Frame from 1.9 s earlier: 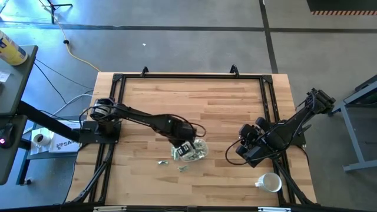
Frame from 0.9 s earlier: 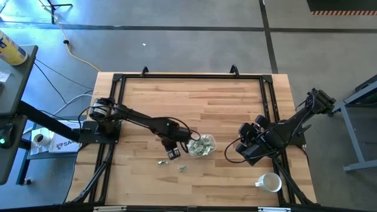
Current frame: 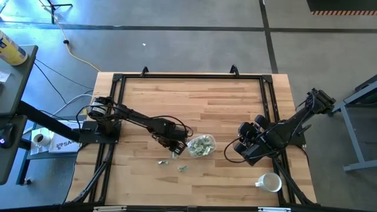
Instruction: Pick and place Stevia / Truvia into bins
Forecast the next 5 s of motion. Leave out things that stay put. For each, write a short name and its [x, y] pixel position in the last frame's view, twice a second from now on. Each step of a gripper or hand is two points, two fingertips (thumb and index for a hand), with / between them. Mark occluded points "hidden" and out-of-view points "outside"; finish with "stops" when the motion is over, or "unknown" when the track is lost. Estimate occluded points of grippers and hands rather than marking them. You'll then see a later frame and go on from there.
green and white sweetener packet: [175, 153] hidden hidden hidden hidden [176, 144] [176, 144] hidden hidden hidden [200, 144]
robot's left gripper: [169, 146]/[173, 149] [172, 139]/[172, 139] [180, 133]/[180, 134] [172, 131]/[177, 138] [171, 133]/[172, 135] [197, 137]/[197, 138] [197, 142]/[199, 146] [176, 139]/[179, 146] [177, 140]/[177, 141] [206, 135]/[206, 135] [185, 137]/[188, 146]

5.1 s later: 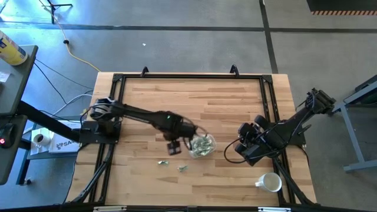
green and white sweetener packet: [163, 163] hidden hidden hidden hidden hidden [199, 146] [199, 146] [199, 146] hidden hidden
robot's left gripper: [172, 133]/[175, 144] [163, 154]/[163, 164] [163, 156]/[164, 161] [179, 132]/[179, 132] [202, 143]/[202, 144] [190, 142]/[191, 150] [186, 153]/[185, 163] [184, 161]/[184, 172] [183, 161]/[183, 162] [191, 134]/[191, 134] [204, 143]/[204, 145]
robot's right gripper: [240, 134]/[243, 129] [235, 127]/[239, 123] [235, 125]/[239, 121] [236, 128]/[240, 123] [237, 132]/[241, 128] [238, 131]/[241, 127] [239, 132]/[242, 127] [240, 131]/[244, 127] [242, 132]/[245, 127] [246, 131]/[250, 126] [246, 131]/[250, 127]

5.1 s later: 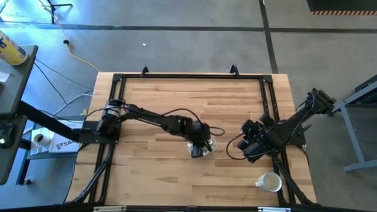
robot's left gripper: [205, 141]/[205, 145] [191, 120]/[192, 131] [180, 103]/[183, 114] [188, 110]/[188, 118] [158, 104]/[157, 112] [148, 107]/[147, 114] [149, 113]/[146, 120] [150, 116]/[149, 124] [151, 121]/[150, 130] [151, 124]/[149, 134] [151, 124]/[149, 134]
robot's right gripper: [246, 131]/[250, 127] [234, 125]/[237, 120] [242, 105]/[243, 100] [233, 126]/[231, 122] [247, 112]/[247, 109] [256, 117]/[254, 111] [244, 125]/[242, 120] [240, 128]/[238, 124] [238, 128]/[237, 123] stops

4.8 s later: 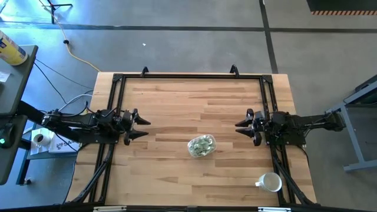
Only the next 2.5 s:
human hand: outside outside outside outside [0, 143]/[2, 134] [0, 136]/[3, 125]

